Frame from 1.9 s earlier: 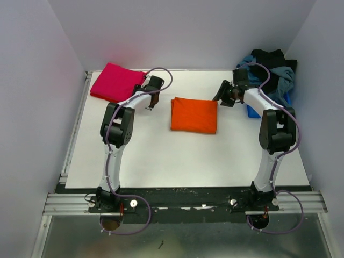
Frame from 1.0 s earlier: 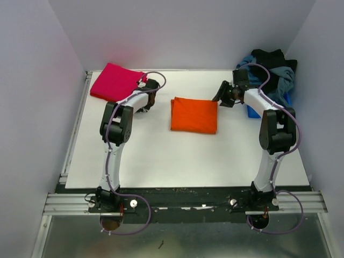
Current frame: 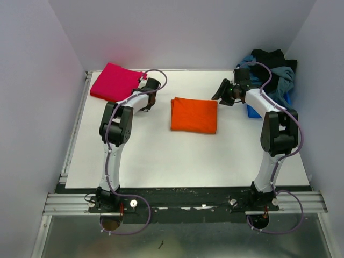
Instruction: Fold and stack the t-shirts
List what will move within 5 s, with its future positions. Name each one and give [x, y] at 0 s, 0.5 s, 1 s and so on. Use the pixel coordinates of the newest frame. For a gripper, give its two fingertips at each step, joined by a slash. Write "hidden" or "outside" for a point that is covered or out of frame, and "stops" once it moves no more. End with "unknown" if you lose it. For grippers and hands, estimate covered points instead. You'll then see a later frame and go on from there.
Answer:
folded red t-shirt stack: [117, 84] [117, 84] [119, 95] [121, 107] [126, 110] stops
robot's left gripper: [127, 107]/[130, 108] [127, 105]/[127, 105] [122, 121]/[122, 121] [136, 134]/[136, 134] [148, 128]/[156, 128] [156, 108]/[168, 106] [165, 107]/[175, 105] [165, 105]/[174, 102] [165, 105]/[173, 103] [166, 105]/[174, 103] [168, 104]/[176, 102]
robot's right gripper: [213, 99]/[219, 103] [213, 99]/[219, 103] [213, 99]/[220, 103] [212, 99]/[219, 103] [213, 99]/[221, 104] [215, 103]/[221, 107] [215, 103]/[221, 106] [215, 102]/[223, 106] [215, 100]/[229, 104] [215, 102]/[226, 105] [213, 103]/[222, 106]

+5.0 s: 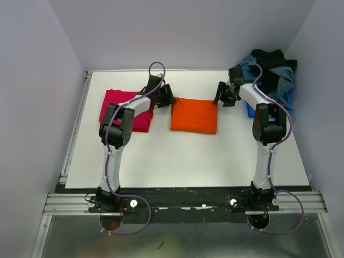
folded orange t-shirt: [194, 116] [193, 115] [187, 112] [187, 111] [187, 111] [185, 113] [176, 106] [152, 104] [137, 107] [124, 110] [119, 110]
robot's left gripper: [168, 104]/[176, 102] [174, 101]/[174, 101] [166, 99]/[166, 99] [166, 99]/[166, 99] [166, 99]/[166, 99] [165, 101]/[165, 101] [154, 93]/[154, 93] [119, 92]/[119, 92] [94, 95]/[94, 95] [95, 97]/[95, 97] [89, 95]/[89, 95]
robot's right gripper: [213, 103]/[222, 106] [212, 104]/[220, 107] [208, 103]/[214, 106] [206, 100]/[211, 103] [205, 101]/[205, 101] [207, 101]/[207, 101] [200, 96]/[200, 96] [171, 91]/[171, 91] [147, 97]/[147, 97] [144, 100]/[144, 100] [140, 106]/[140, 106]

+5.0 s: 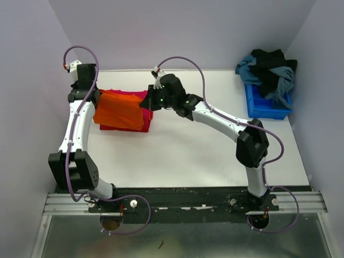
folded orange t-shirt: [119, 110] [120, 108] [120, 108] [122, 105] [125, 105] [124, 103] [124, 104] stops
robot's left gripper: [89, 95]/[89, 95] [89, 96]/[89, 96] [91, 94]/[91, 94] [98, 90]/[98, 90] [102, 92]/[109, 89] [92, 89]/[102, 83] [99, 92]/[110, 87] [100, 95]/[111, 91] [94, 93]/[104, 88] [89, 84]/[99, 78] [102, 92]/[102, 91]
robot's right gripper: [140, 106]/[140, 106] [139, 99]/[139, 99] [140, 102]/[140, 102] [144, 92]/[144, 92] [144, 91]/[155, 91] [155, 94]/[155, 94] [146, 100]/[146, 100] [134, 103]/[134, 103] [137, 118]/[137, 118] [138, 119]/[138, 119] [137, 108]/[137, 108]

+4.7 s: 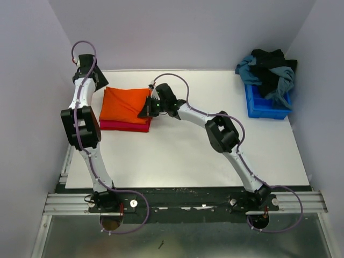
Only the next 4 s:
robot's left gripper: [93, 92]/[103, 86] [105, 87]/[105, 87] [111, 95]/[111, 95] [105, 93]/[105, 93] [104, 109]/[104, 109] [102, 114]/[102, 114] [110, 108]/[110, 108] [139, 131]/[153, 129] [143, 139]/[157, 140]
robot's right gripper: [138, 117]/[138, 117] [136, 98]/[136, 98] [142, 97]/[142, 97] [146, 100]/[146, 100] [138, 106]/[138, 106] [141, 118]/[141, 118] [163, 116]/[171, 114] [209, 133]/[223, 130] [217, 144]/[231, 141]

